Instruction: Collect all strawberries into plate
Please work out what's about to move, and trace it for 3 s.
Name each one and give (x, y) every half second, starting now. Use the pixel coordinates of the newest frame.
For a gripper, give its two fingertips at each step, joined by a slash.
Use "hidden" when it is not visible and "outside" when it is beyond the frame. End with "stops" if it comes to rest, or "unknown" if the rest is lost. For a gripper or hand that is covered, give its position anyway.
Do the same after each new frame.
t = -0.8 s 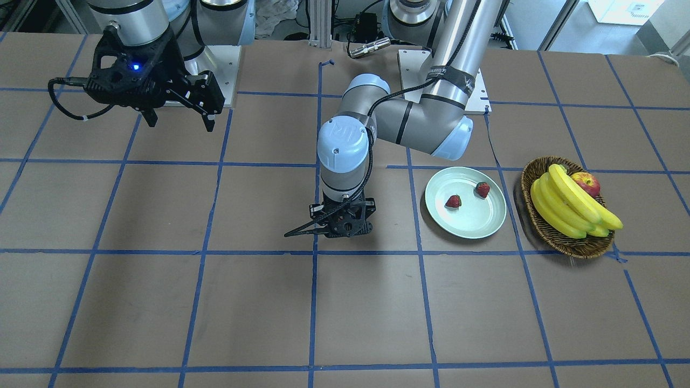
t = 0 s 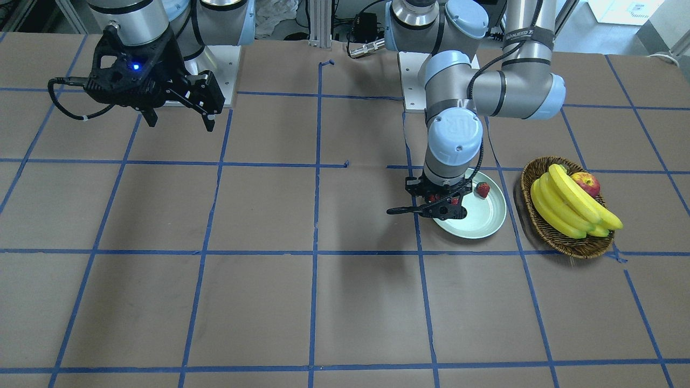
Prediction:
red strawberry: hidden hidden (474, 209) (470, 227) stops
robot's left gripper: (441, 198)/(427, 198) (481, 194)/(468, 192) (495, 197)/(467, 194) (489, 204)/(445, 201) (464, 173)/(412, 167) (463, 153)/(410, 147) (466, 149)/(413, 145)

